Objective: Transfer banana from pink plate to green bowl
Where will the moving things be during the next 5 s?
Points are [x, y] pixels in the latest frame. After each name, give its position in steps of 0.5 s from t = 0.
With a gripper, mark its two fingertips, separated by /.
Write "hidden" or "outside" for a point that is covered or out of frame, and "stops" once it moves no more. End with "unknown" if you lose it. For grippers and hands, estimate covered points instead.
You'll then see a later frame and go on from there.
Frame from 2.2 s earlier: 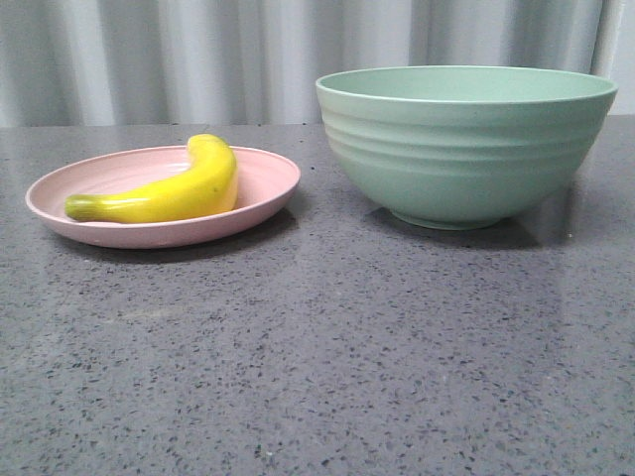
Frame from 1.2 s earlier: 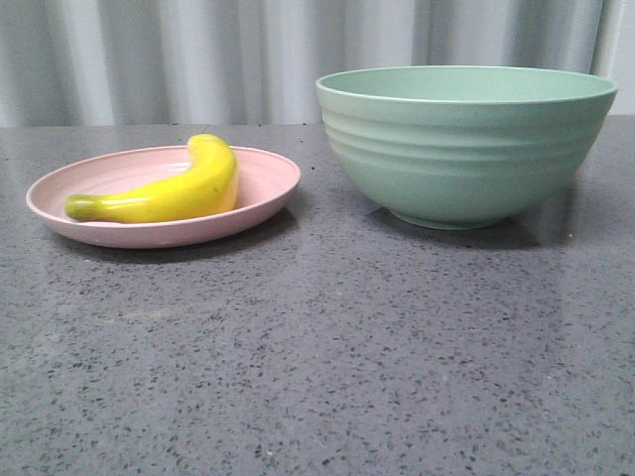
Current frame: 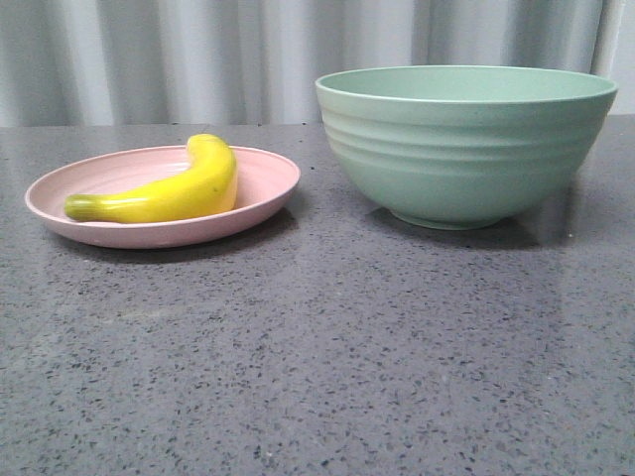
left black gripper: outside outside outside outside outside outside outside [117, 156]/[196, 148] [129, 165]/[202, 162] [148, 179]/[211, 186] [167, 194]/[220, 210]

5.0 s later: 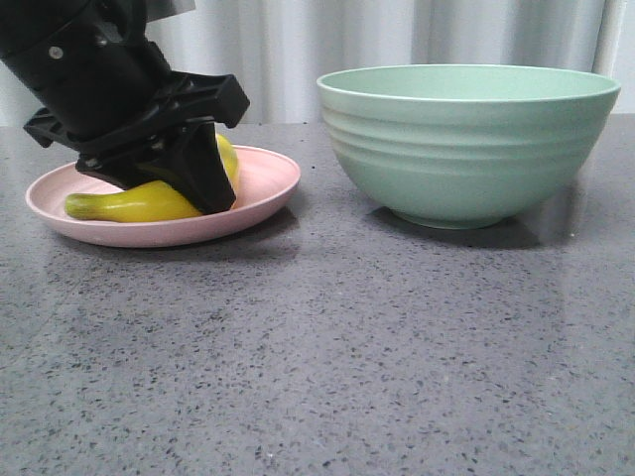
yellow banana: [173, 188] [211, 115] [250, 42] [257, 38] [266, 38] [335, 34] [440, 37] [441, 90] [436, 117] stops
left black gripper: [167, 194]/[220, 210] [209, 121]/[272, 138] [252, 48]/[324, 66] [261, 44]/[334, 63] [264, 36]/[339, 54] [260, 35]/[340, 53] outside outside outside outside outside
right black gripper: outside outside outside outside [365, 31]/[345, 3] [370, 19]/[349, 0] outside outside outside outside outside

